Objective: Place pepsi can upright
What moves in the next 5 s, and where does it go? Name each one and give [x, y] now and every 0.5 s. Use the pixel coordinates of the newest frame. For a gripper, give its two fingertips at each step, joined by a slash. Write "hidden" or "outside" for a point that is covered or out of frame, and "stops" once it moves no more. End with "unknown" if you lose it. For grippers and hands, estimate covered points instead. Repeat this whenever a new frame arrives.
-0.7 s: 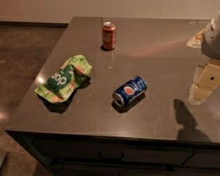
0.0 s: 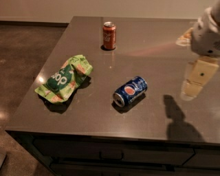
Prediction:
blue pepsi can: [130, 91] [130, 91] [130, 91] [130, 91] [130, 91] [130, 91] [130, 91] [131, 90] [133, 88] [138, 82] [144, 75]
robot gripper: [177, 43]/[186, 99] [147, 48]/[167, 97] [130, 56]/[158, 100] [121, 64]/[155, 105] [117, 70]/[153, 108] [115, 74]/[152, 111] [114, 78]/[146, 111] [115, 80]/[138, 107] [120, 78]/[135, 101] [126, 73]/[135, 93] [134, 66]/[138, 84]

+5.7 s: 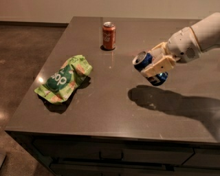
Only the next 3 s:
blue pepsi can: [151, 68] [153, 70] [153, 70] [153, 71] [151, 73] stops
robot gripper: [143, 57]/[142, 74] [148, 58]/[144, 73] [150, 59]/[146, 72] [151, 60]/[147, 73] [151, 62]/[146, 75] stops

